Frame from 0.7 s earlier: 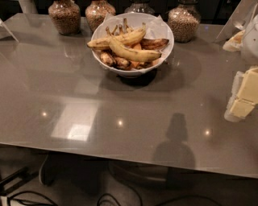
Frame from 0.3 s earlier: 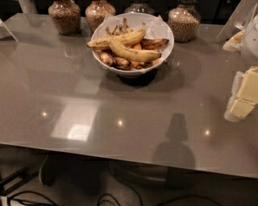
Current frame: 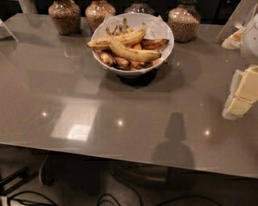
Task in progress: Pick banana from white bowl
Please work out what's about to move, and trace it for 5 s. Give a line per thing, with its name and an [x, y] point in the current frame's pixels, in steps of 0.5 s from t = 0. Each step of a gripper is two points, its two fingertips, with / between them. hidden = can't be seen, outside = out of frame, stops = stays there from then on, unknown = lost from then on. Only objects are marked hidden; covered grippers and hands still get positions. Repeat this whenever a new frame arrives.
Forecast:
robot gripper with cream fingers: [229, 116]/[223, 45] [203, 99]/[205, 32] [178, 84]/[184, 23] [156, 74]/[165, 18] [144, 72]/[153, 18] [140, 70]/[148, 21] [137, 68]/[142, 29] [138, 64]/[141, 41] [139, 65]/[142, 45] [139, 66]/[142, 45] [136, 65]/[139, 44]

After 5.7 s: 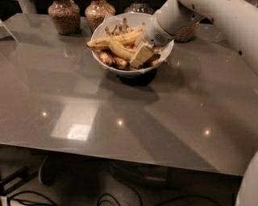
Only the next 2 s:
curved yellow banana: [129, 53] [129, 53] [128, 53] [129, 48] [132, 44]
robot gripper with cream fingers: [133, 65]/[136, 44] [132, 65]/[135, 45] [131, 64]/[133, 48] [133, 60]/[135, 45] [138, 55]/[139, 39]

